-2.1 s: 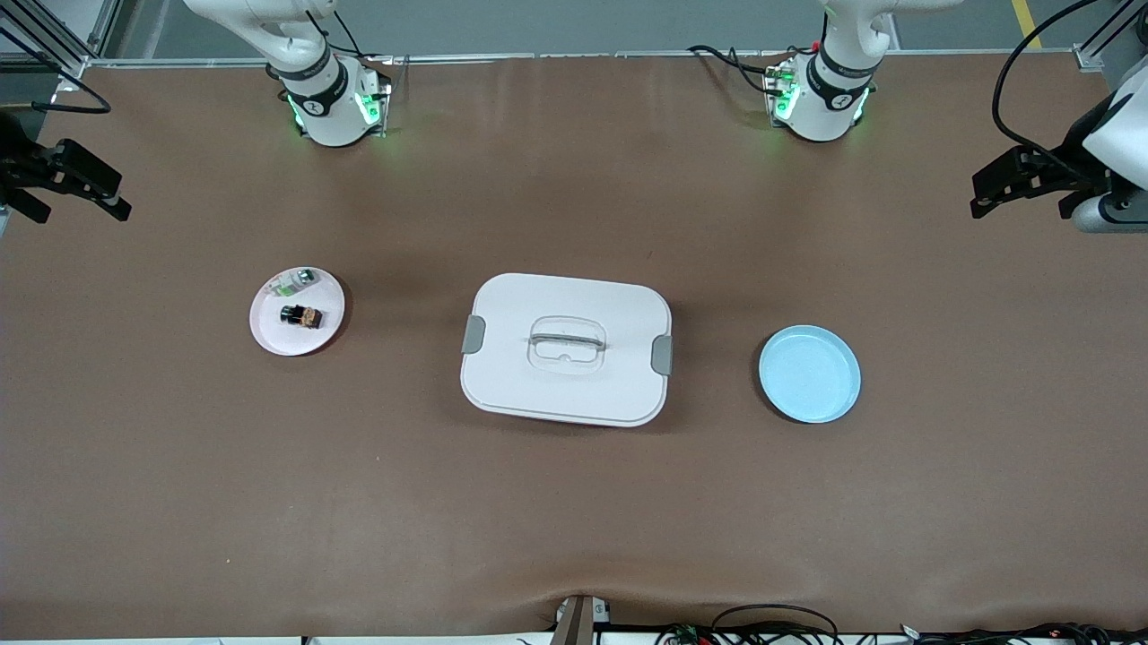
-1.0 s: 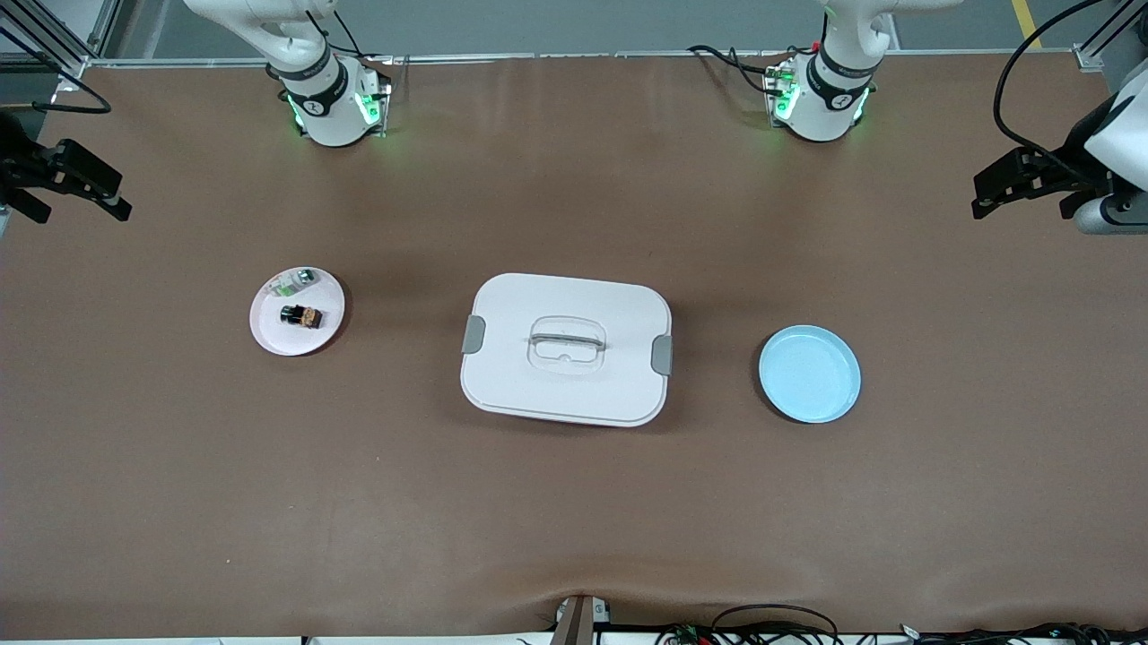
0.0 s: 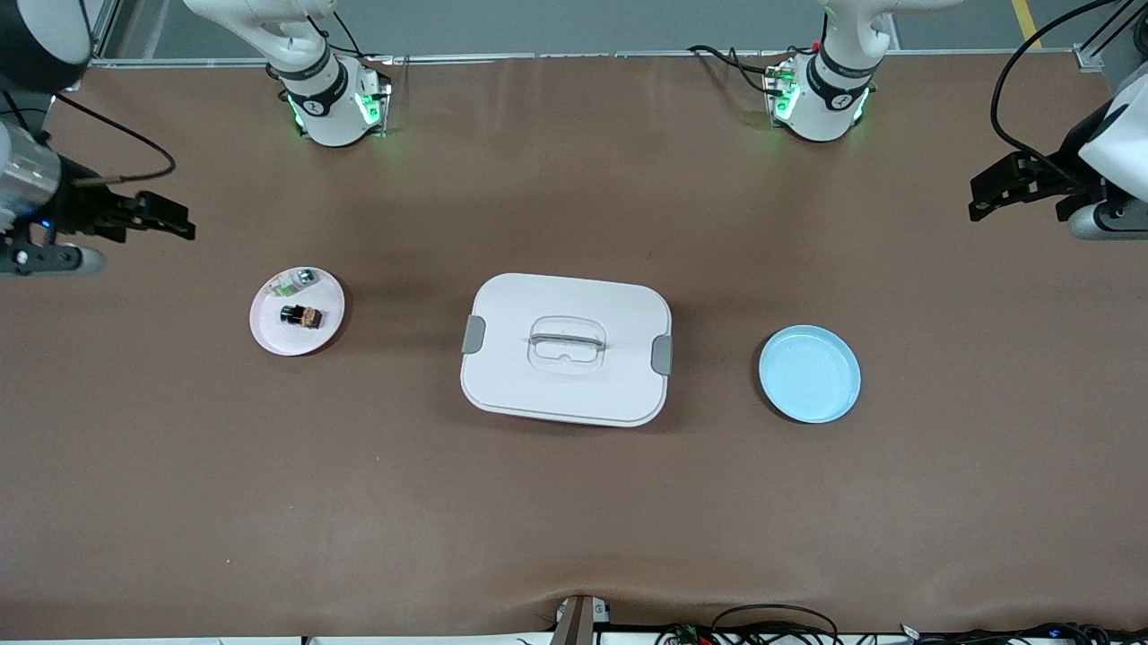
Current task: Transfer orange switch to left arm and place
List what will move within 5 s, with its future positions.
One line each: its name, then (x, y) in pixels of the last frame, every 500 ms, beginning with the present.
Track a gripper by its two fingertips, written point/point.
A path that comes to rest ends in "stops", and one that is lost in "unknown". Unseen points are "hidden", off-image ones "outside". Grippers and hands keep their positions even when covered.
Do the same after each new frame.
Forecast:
robot's right gripper: (125, 234)/(189, 231) (180, 269)/(236, 267) (225, 293)/(274, 295) (247, 317)/(293, 321) (258, 316)/(304, 319) (261, 318)/(306, 320) (267, 321)/(311, 325) (272, 320)/(316, 325) (276, 314)/(319, 321) (288, 316)/(321, 320) (288, 312)/(321, 316)

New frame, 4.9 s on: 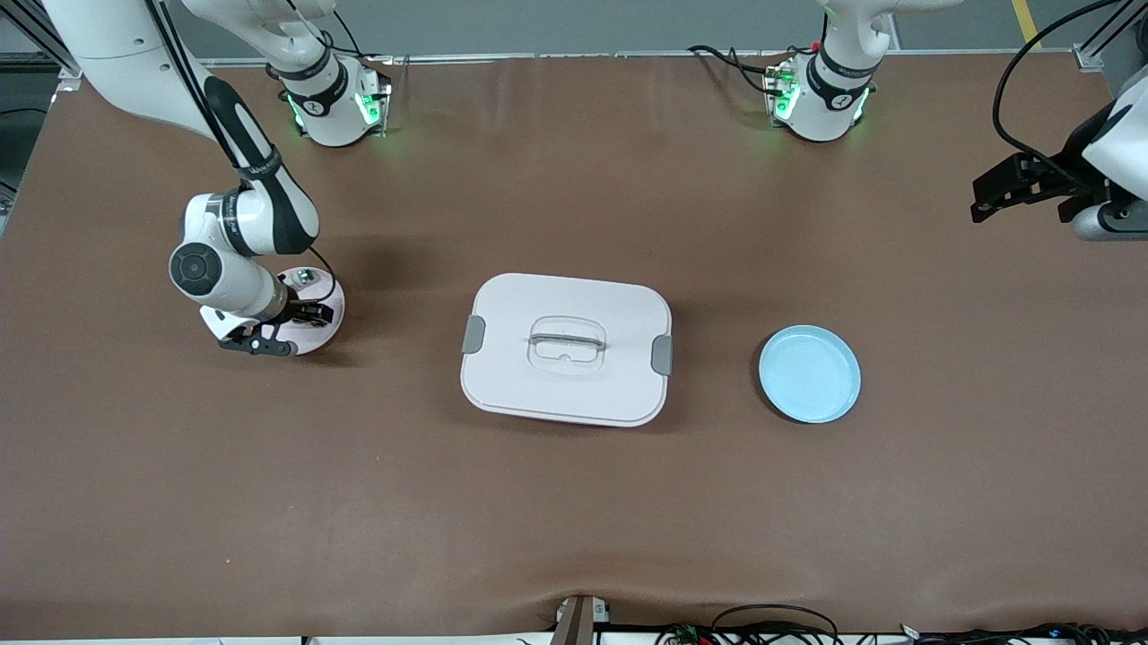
orange and black switch: (316, 314) (312, 295) (333, 273) (455, 240) (535, 243) (590, 251) (611, 253) (612, 253) (612, 253) (618, 257) (636, 267)
robot's left gripper: (977, 216)/(1057, 216) (981, 210)/(1062, 210) (934, 199)/(1007, 205) (807, 166)/(878, 184) (677, 170)/(743, 188) (625, 188)/(682, 205) (612, 201)/(664, 216) (611, 241)/(654, 251) (589, 241)/(623, 250) (594, 247)/(612, 251) (594, 247)/(613, 251)
robot's right gripper: (288, 315)/(321, 319) (277, 291)/(314, 295) (298, 266)/(338, 274) (433, 225)/(469, 243) (528, 226)/(555, 254) (587, 235)/(607, 270) (607, 234)/(626, 270) stops

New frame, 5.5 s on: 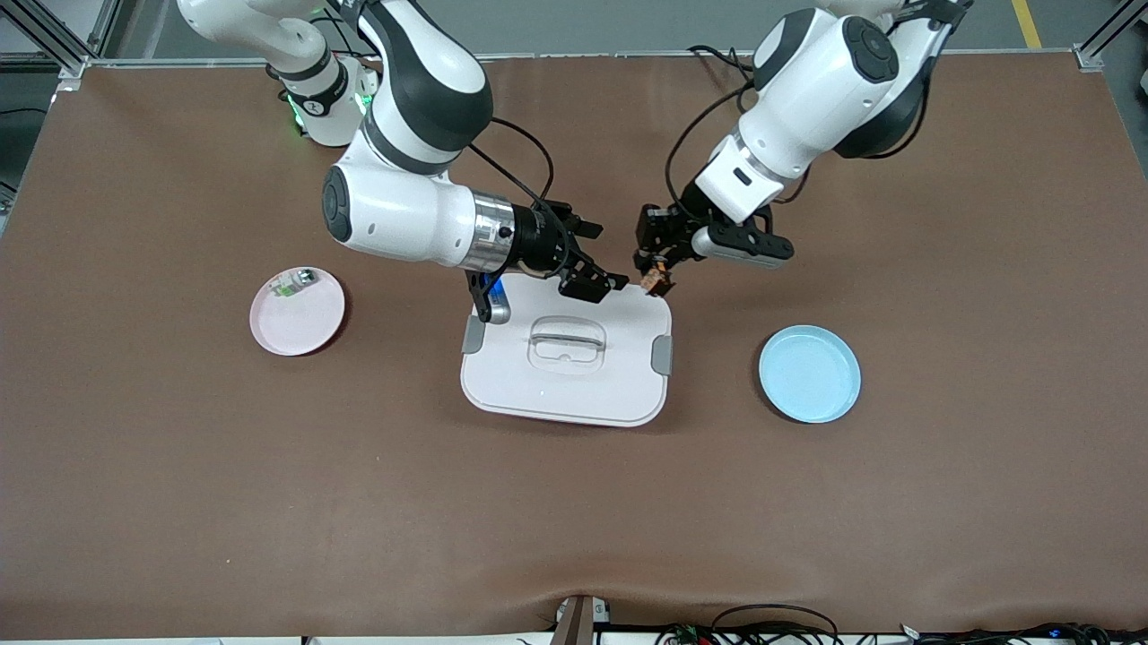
orange and black switch: (657, 278) (732, 310) (794, 344) (811, 360) (810, 367) stops
robot's left gripper: (636, 264)/(656, 267) (708, 288)/(730, 293) (792, 329)/(813, 338) (810, 341)/(827, 355) (822, 353)/(832, 371) (822, 362)/(829, 380) (816, 355)/(821, 373) (816, 358)/(820, 375) (817, 354)/(827, 390) (827, 368)/(851, 413) (854, 381)/(891, 428)
robot's right gripper: (601, 233)/(625, 281) (574, 234)/(603, 277) (508, 227)/(547, 255) (392, 240)/(441, 253) (271, 258)/(323, 263) (167, 259)/(221, 259) (81, 214)/(150, 213) (42, 203)/(119, 205) (63, 193)/(135, 196) (56, 183)/(128, 186) (46, 182)/(120, 185)

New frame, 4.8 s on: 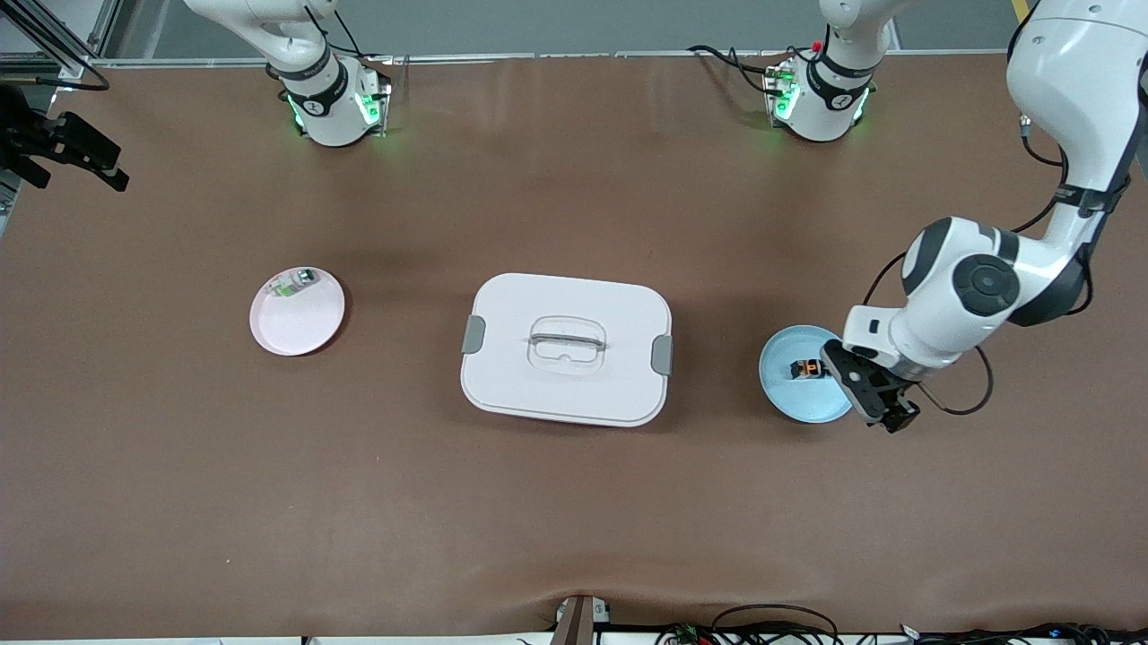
robot's left gripper: (841, 376)/(872, 422) (844, 384)/(888, 427) (814, 383)/(868, 414) (813, 378)/(871, 402) (851, 368)/(915, 384) (899, 333)/(970, 334) (980, 271)/(1058, 263) (993, 227)/(1074, 221) (991, 206)/(1072, 201) (972, 181)/(1050, 178) (970, 181)/(1048, 179)

